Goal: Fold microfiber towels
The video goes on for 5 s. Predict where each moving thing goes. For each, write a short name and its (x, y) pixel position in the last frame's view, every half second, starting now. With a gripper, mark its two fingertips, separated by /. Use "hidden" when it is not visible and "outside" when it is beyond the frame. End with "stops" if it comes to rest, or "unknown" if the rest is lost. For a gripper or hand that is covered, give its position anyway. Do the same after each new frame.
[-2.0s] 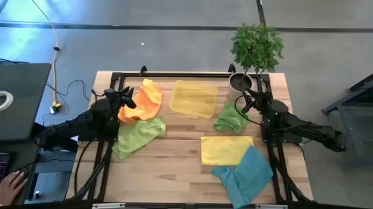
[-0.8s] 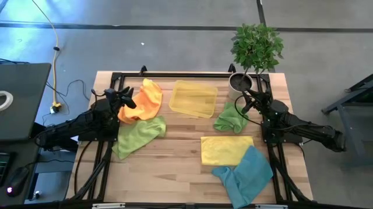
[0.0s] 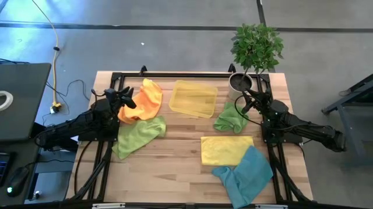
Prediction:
robot's left gripper: (130, 87)/(134, 89) (130, 87)/(134, 89) (130, 87)/(134, 89) (130, 87)/(134, 89) (130, 87)/(134, 89) (130, 87)/(134, 89) (130, 87)/(134, 89) (130, 87)/(134, 88) (130, 87)/(134, 88) (129, 85)/(131, 85) (130, 78)/(131, 80)
robot's right gripper: (242, 91)/(245, 89) (242, 91)/(245, 89) (242, 91)/(245, 89) (242, 91)/(245, 89) (242, 91)/(245, 89) (242, 91)/(245, 89) (240, 92)/(243, 91) (242, 90)/(243, 89) (245, 87)/(246, 86) (251, 81)/(253, 80) (246, 75)/(248, 73)

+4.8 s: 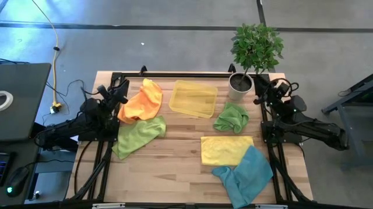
yellow microfiber towel: (227, 150) (227, 150) (227, 150) (227, 150) (227, 150) (227, 150) (227, 150) (219, 148) (209, 145) stops
blue microfiber towel: (245, 176) (245, 176) (245, 176) (245, 176) (245, 176) (245, 176) (245, 176) (241, 176) (236, 175) stops
robot's left gripper: (129, 80)/(130, 81) (137, 76)/(138, 78) (161, 77)/(162, 81) (181, 91)/(181, 94) (192, 113)/(191, 117) (192, 127)/(193, 131) (177, 143)/(179, 147) (172, 151)/(174, 155) (170, 155)/(171, 159) (174, 145)/(176, 149) (186, 142)/(187, 147)
robot's right gripper: (252, 76)/(254, 74) (237, 74)/(239, 71) (219, 84)/(221, 81) (210, 99)/(212, 96) (207, 118)/(208, 116) (221, 134)/(222, 131) (230, 151)/(231, 148) (221, 157)/(221, 154) (191, 142)/(192, 139) (213, 142)/(214, 139) (219, 142)/(220, 140)

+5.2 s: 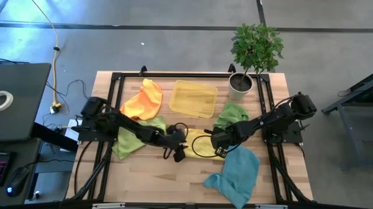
yellow microfiber towel: (209, 145) (199, 143) (187, 142) stops
blue microfiber towel: (236, 175) (233, 176) (226, 173) (226, 173) (234, 170) (241, 167) stops
robot's left gripper: (186, 143)/(187, 147) (173, 142)/(174, 147) (156, 137)/(157, 142) (161, 137)/(162, 142) (170, 136)/(171, 141) (169, 139)/(169, 144) (168, 140)/(168, 145) (167, 141)/(168, 146) (163, 144)/(164, 149) (165, 137)/(166, 142) (165, 136)/(166, 141)
robot's right gripper: (220, 143)/(221, 140) (218, 143)/(219, 140) (214, 142)/(215, 139) (215, 161)/(216, 158) (223, 165)/(224, 163) (251, 153)/(252, 150) (213, 140)/(215, 138) (207, 136)/(208, 131) (206, 140)/(207, 136) (206, 138)/(207, 134) (206, 141)/(206, 137)

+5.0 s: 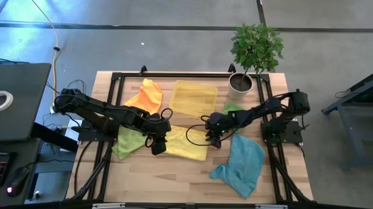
yellow microfiber towel: (184, 143) (185, 147) (185, 149) stops
robot's left gripper: (165, 136)/(166, 141) (165, 136)/(166, 141) (165, 136)/(166, 141) (165, 136)/(166, 141) (165, 136)/(166, 141) (165, 136)/(167, 141) (167, 136)/(168, 142) (179, 134)/(179, 139) (191, 140)/(190, 145) (192, 147)/(190, 150) (177, 142)/(175, 145)
robot's right gripper: (206, 141)/(206, 137) (208, 151)/(208, 147) (205, 156)/(205, 153) (204, 158)/(204, 155) (204, 157)/(204, 153) (203, 157)/(203, 155) (205, 156)/(205, 156) (206, 153)/(206, 153) (203, 151)/(203, 151) (204, 153)/(204, 153) (206, 154)/(206, 154)

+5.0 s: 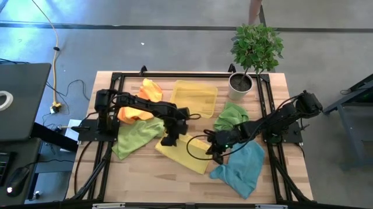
robot's left gripper: (177, 142)/(175, 145) (169, 136)/(168, 138) (171, 133)/(171, 133) (174, 128)/(174, 128) (171, 124)/(171, 128) (171, 141)/(171, 145) (168, 158)/(168, 163) (164, 165)/(165, 170) (167, 170)/(168, 174) (171, 170)/(172, 174) (189, 168)/(189, 174)
robot's right gripper: (206, 154)/(206, 154) (208, 153)/(208, 153) (208, 153)/(208, 153) (212, 151)/(212, 151) (214, 153)/(216, 149) (216, 150)/(215, 145) (209, 156)/(208, 151) (206, 158)/(205, 153) (197, 161)/(196, 157) (194, 157)/(193, 152) (216, 156)/(216, 151)

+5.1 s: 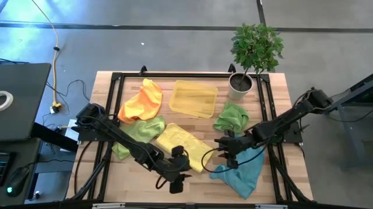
yellow microfiber towel: (185, 147) (185, 147) (185, 147) (185, 147) (185, 149) (187, 152) stops
robot's left gripper: (192, 170)/(192, 177) (204, 170)/(203, 178) (200, 167)/(200, 174) (197, 164)/(196, 171) (195, 166)/(195, 169) (201, 172)/(201, 172) (198, 164)/(198, 164) stops
robot's right gripper: (219, 156)/(219, 151) (227, 154)/(227, 150) (229, 154)/(228, 149) (228, 153)/(227, 148) (224, 153)/(224, 148) (219, 154)/(218, 149) (214, 164)/(213, 159) (207, 168)/(206, 163) (203, 171)/(202, 166) (208, 169)/(208, 164) (211, 165)/(211, 165)

